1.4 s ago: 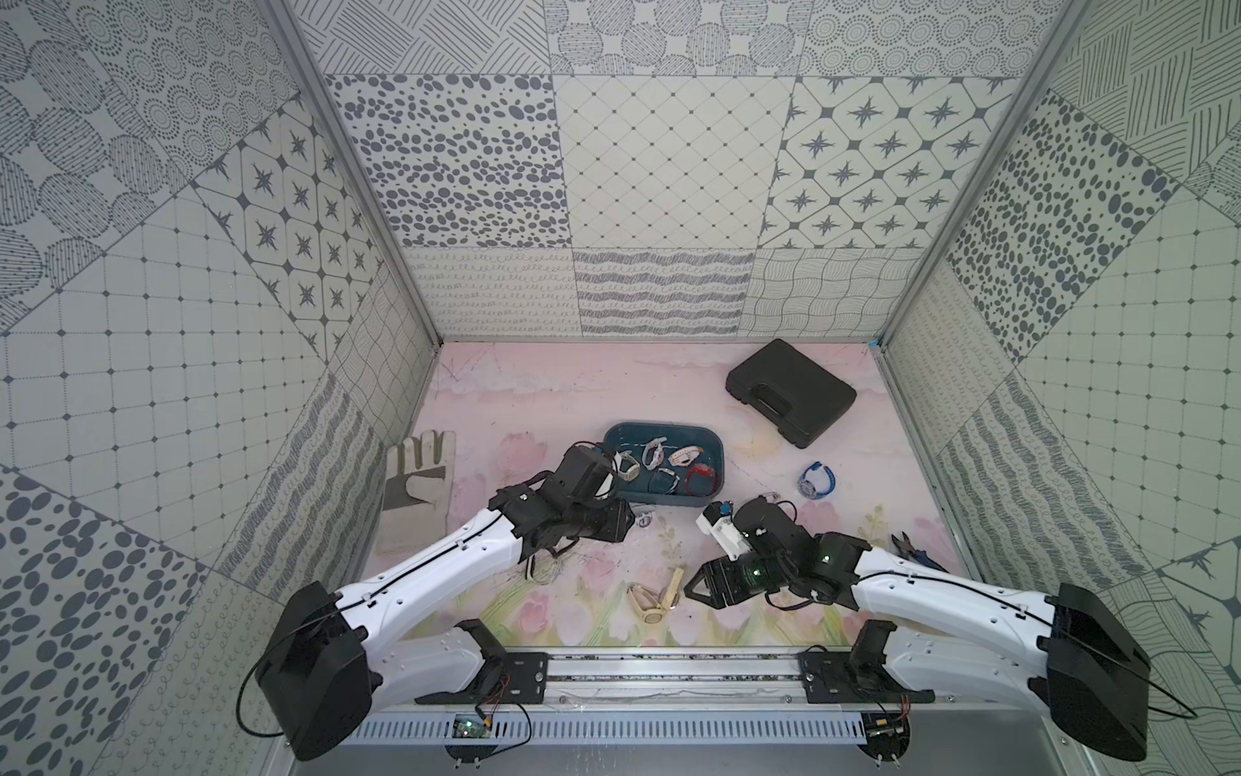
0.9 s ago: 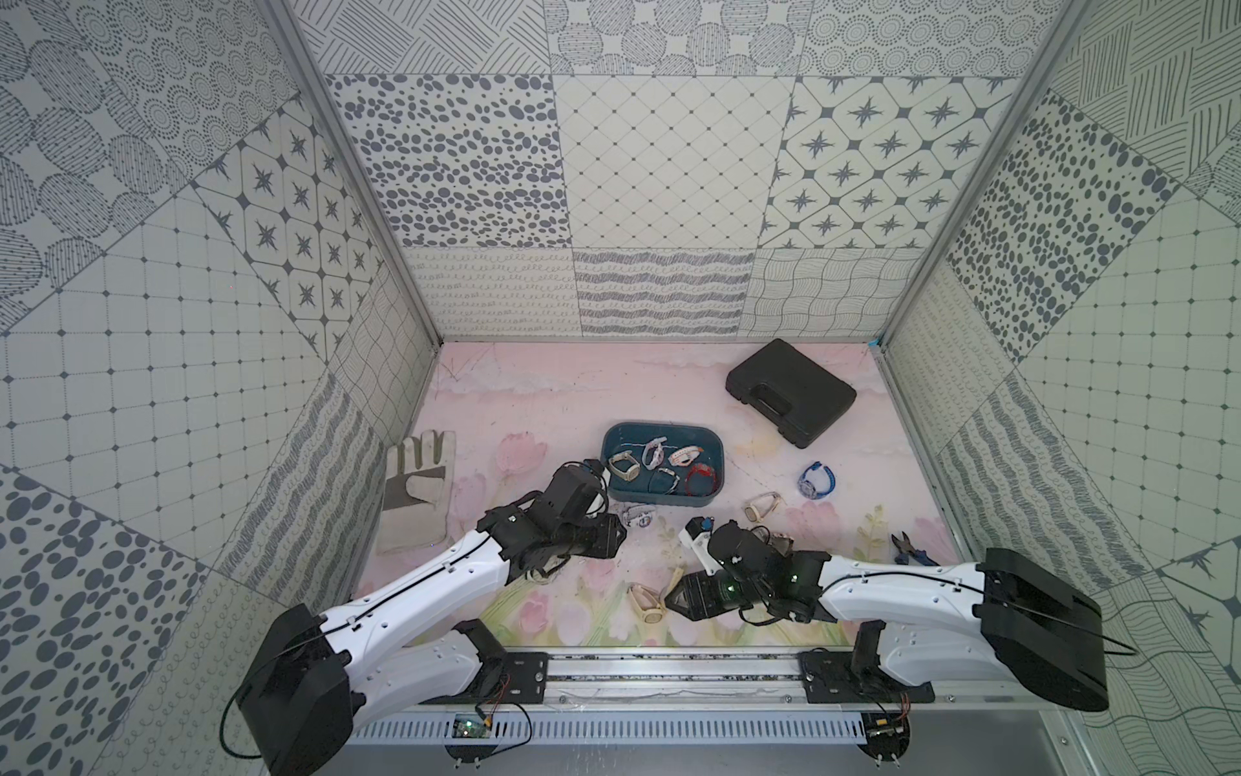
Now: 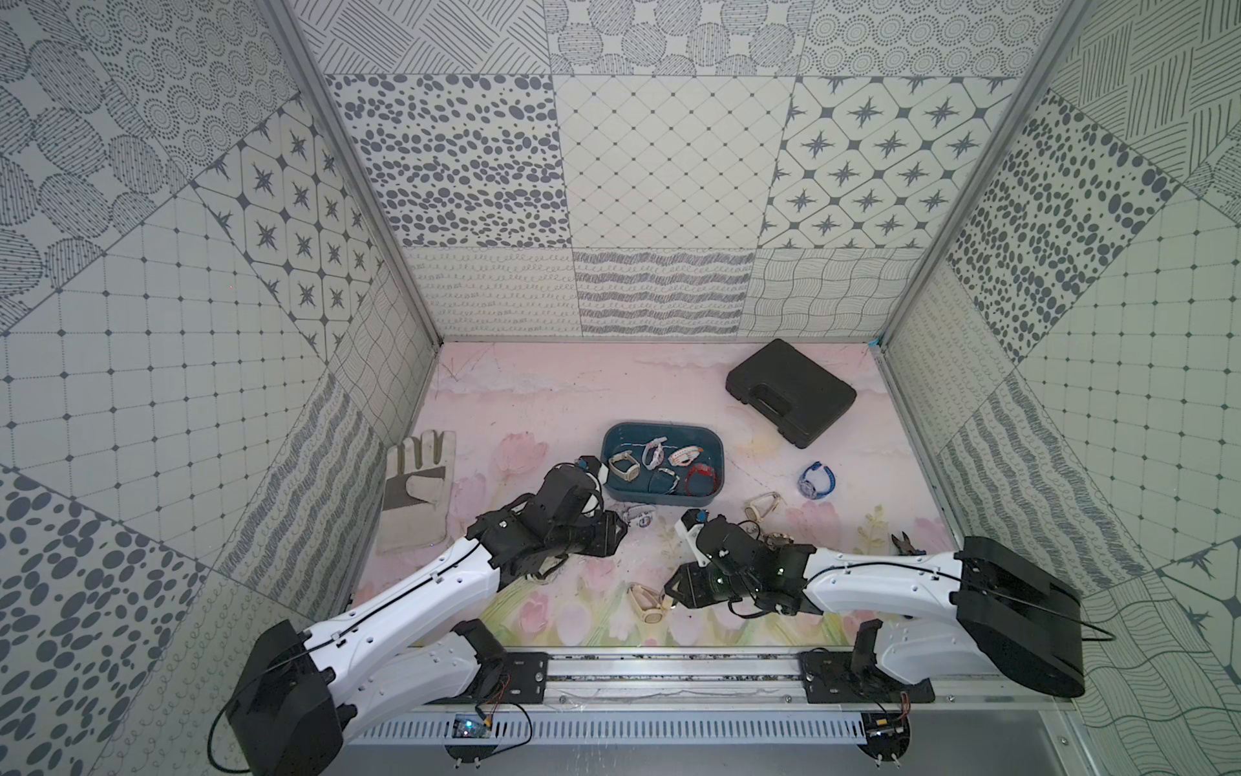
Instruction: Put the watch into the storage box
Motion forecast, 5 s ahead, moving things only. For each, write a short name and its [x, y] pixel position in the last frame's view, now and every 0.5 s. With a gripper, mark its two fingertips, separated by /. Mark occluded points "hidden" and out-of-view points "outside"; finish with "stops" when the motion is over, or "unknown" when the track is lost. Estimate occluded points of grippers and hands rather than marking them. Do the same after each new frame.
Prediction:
robot's left gripper: [604, 527]/[626, 529] [602, 529]/[623, 531] [596, 530]/[619, 533] [595, 534]/[618, 536] [594, 536]/[616, 538] [594, 535]/[616, 538] [606, 540]/[629, 546] [622, 565]/[646, 578] [637, 587]/[655, 604] [631, 590]/[651, 599] [626, 594]/[641, 598]
robot's right gripper: [665, 591]/[675, 589] [662, 579]/[664, 579] [689, 500]/[692, 499] [673, 467]/[676, 465] [680, 477]/[682, 475] [673, 488]/[686, 480] [668, 484]/[689, 473] [685, 485]/[710, 474] [703, 501]/[728, 492] [706, 506]/[730, 497] [707, 510]/[731, 501]

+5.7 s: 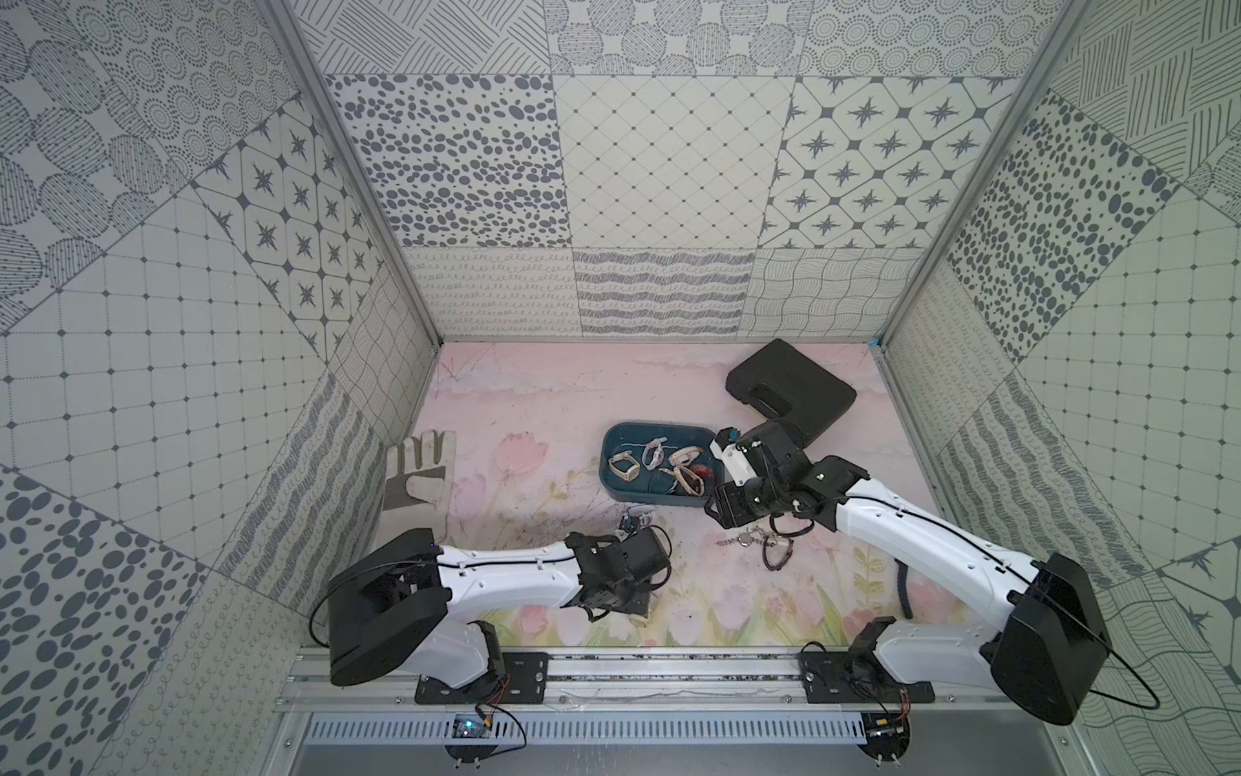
looped beige watch: [638, 607] [637, 555] [636, 502] [632, 455] stops
robot's left gripper: [632, 595]/[634, 595] [638, 573]/[640, 573] [628, 480]/[629, 480] [630, 435]/[631, 435] [630, 444]/[631, 444] [632, 442]/[635, 442] [624, 440]/[641, 441] [607, 436]/[633, 435] [566, 540]/[595, 538] [552, 569]/[577, 565] [555, 568]/[574, 565]

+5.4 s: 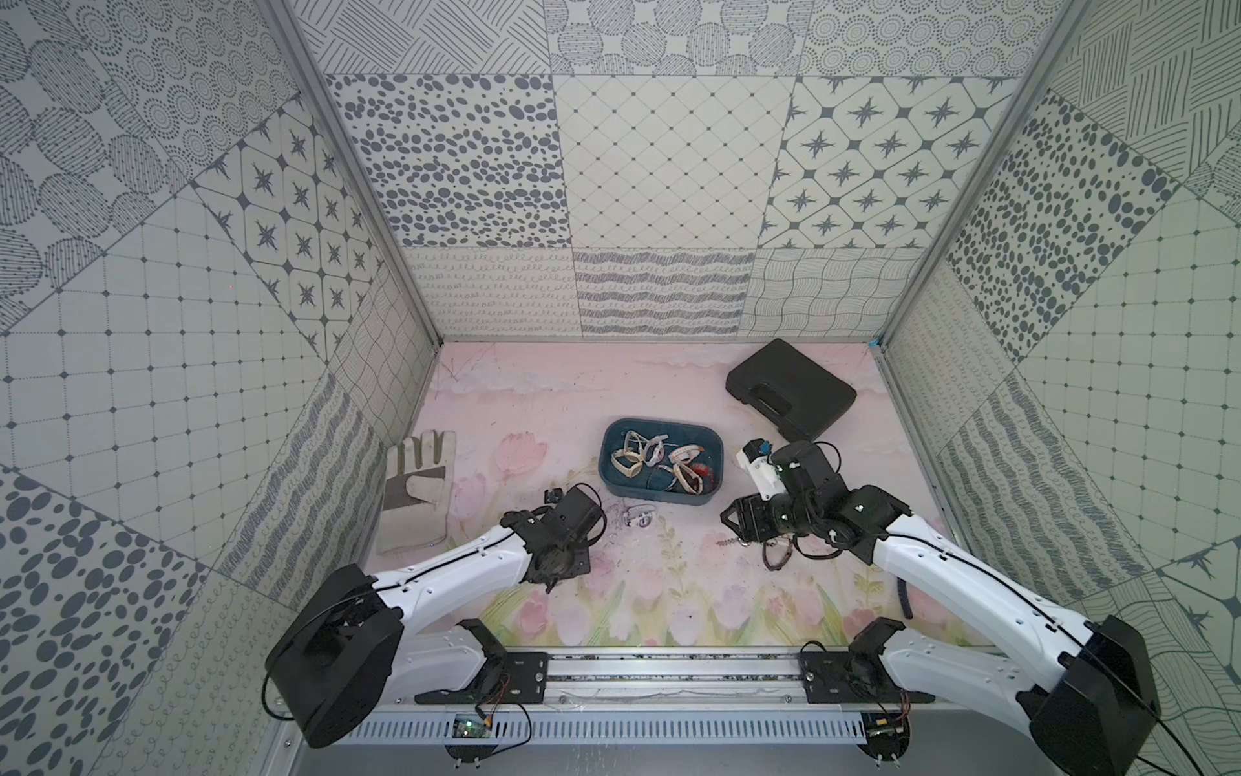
robot's left gripper: [567, 562]/[569, 562] [602, 495]/[605, 494] [638, 429]/[640, 429] [669, 446]/[671, 446] [672, 466]/[677, 466] [667, 457]/[684, 461] [655, 443]/[675, 447] [624, 476]/[643, 479] [613, 486]/[633, 490] stops
robot's right gripper: [721, 519]/[744, 512] [740, 526]/[768, 522] [747, 509]/[774, 510] [749, 504]/[777, 506] [749, 503]/[776, 504] [750, 503]/[777, 505] [752, 501]/[777, 503] [743, 490]/[765, 494] stops

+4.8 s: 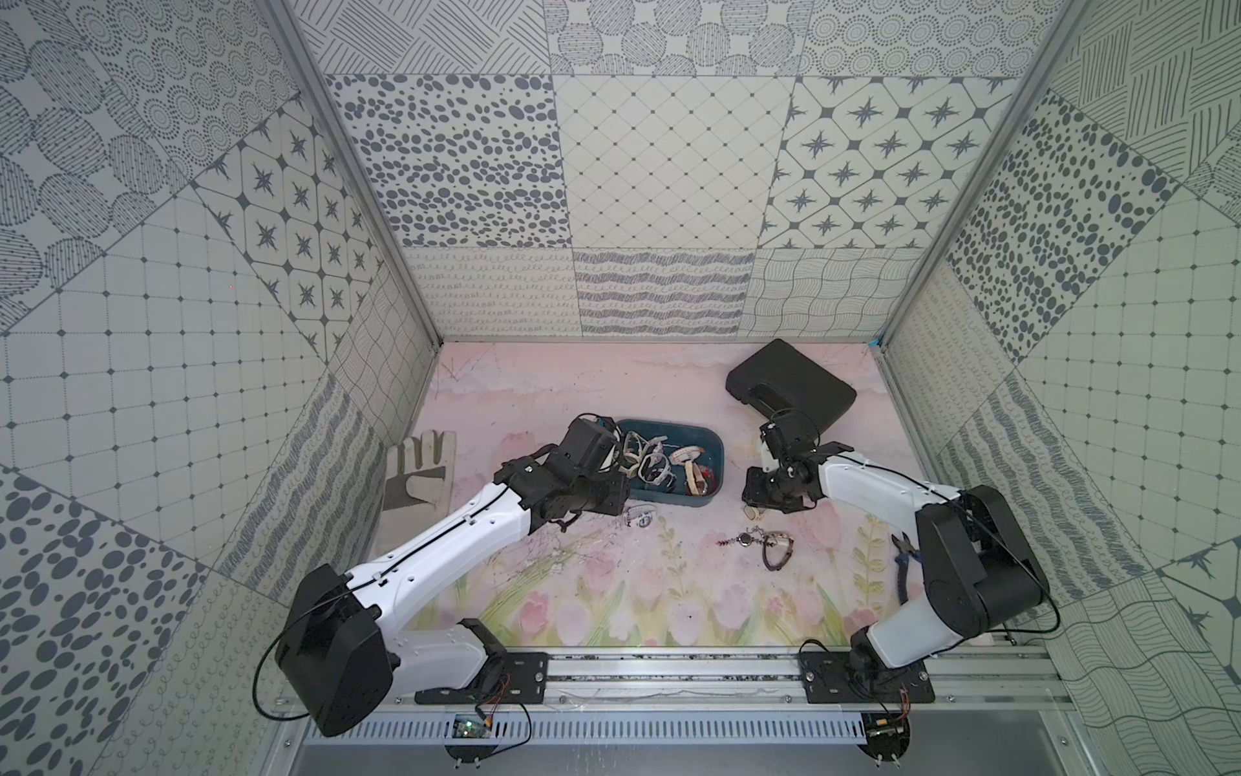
cream and gold watch: [762, 506] [762, 506] [762, 506] [762, 506] [762, 506] [763, 503] [754, 495] [707, 489] [679, 484] stops
robot's right gripper: [743, 497]/[761, 500] [747, 495]/[753, 496] [747, 502]/[748, 502] [749, 494]/[750, 494] [734, 499]/[754, 497] [747, 502]/[749, 502] [753, 476]/[754, 476] [674, 466]/[675, 466] [664, 476]/[665, 476] [672, 485]/[673, 485] [673, 486]/[673, 485]

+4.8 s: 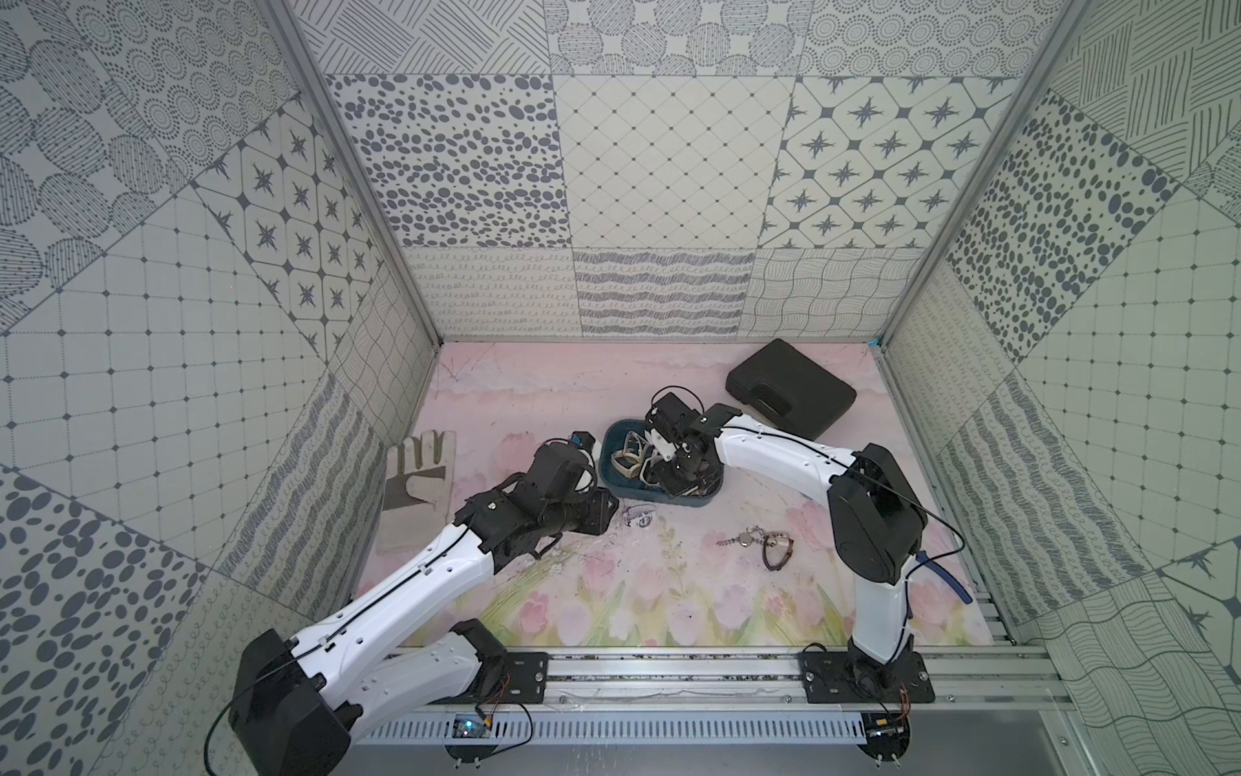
robot's left gripper: [598, 502]/[617, 504] [598, 502]/[617, 505] [598, 502]/[616, 504] [598, 502]/[616, 504] [603, 508]/[622, 511] [612, 518]/[630, 522] stops
robot's right gripper: [672, 485]/[673, 485] [676, 487]/[676, 487] [671, 490]/[683, 484] [674, 476]/[689, 470] [737, 513]/[754, 508] [753, 535]/[769, 533] [752, 548]/[769, 546] [755, 557]/[772, 555] [762, 558]/[764, 558] [765, 544]/[767, 543] [733, 489]/[735, 489]

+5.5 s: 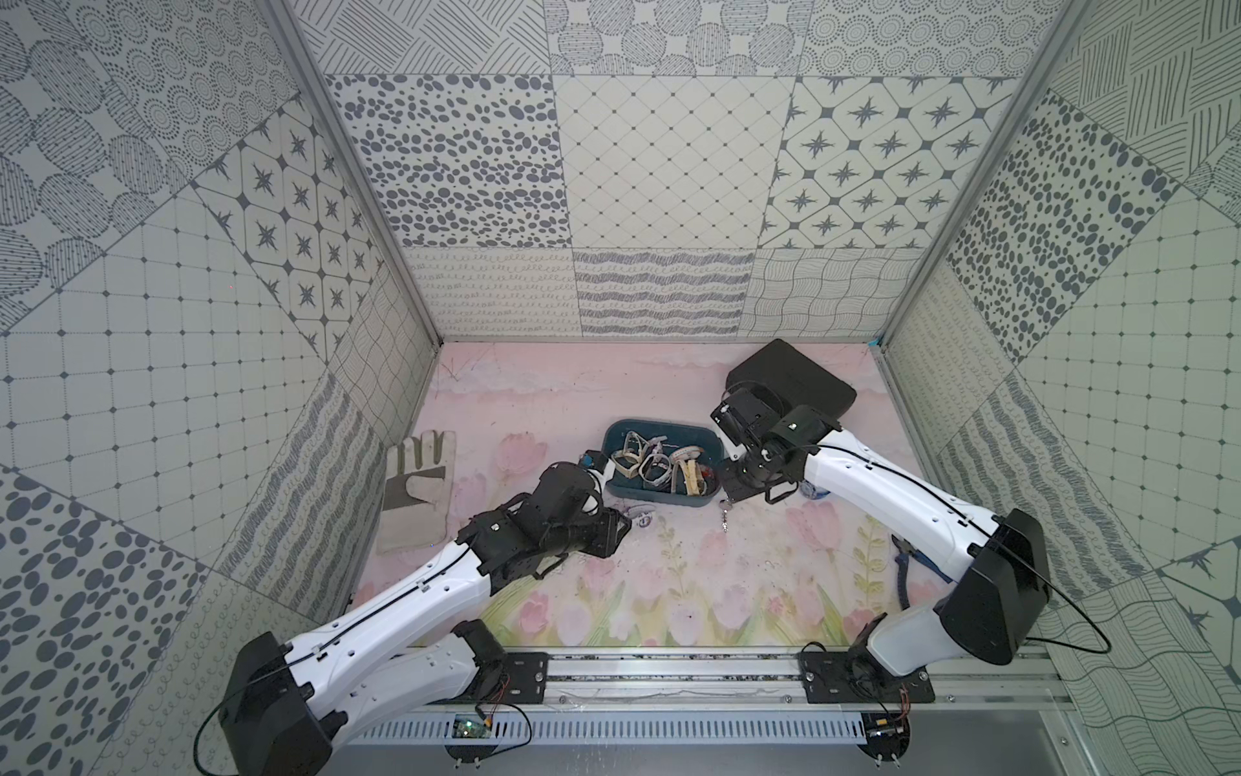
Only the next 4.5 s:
robot's right gripper: [736, 485]/[738, 484] [752, 541]/[753, 540] [737, 542]/[758, 536] [740, 548]/[755, 542] [745, 553]/[757, 549] [746, 551]/[757, 547] [746, 545]/[758, 541] [749, 543]/[751, 542] [749, 525]/[750, 525] [750, 499]/[750, 499]

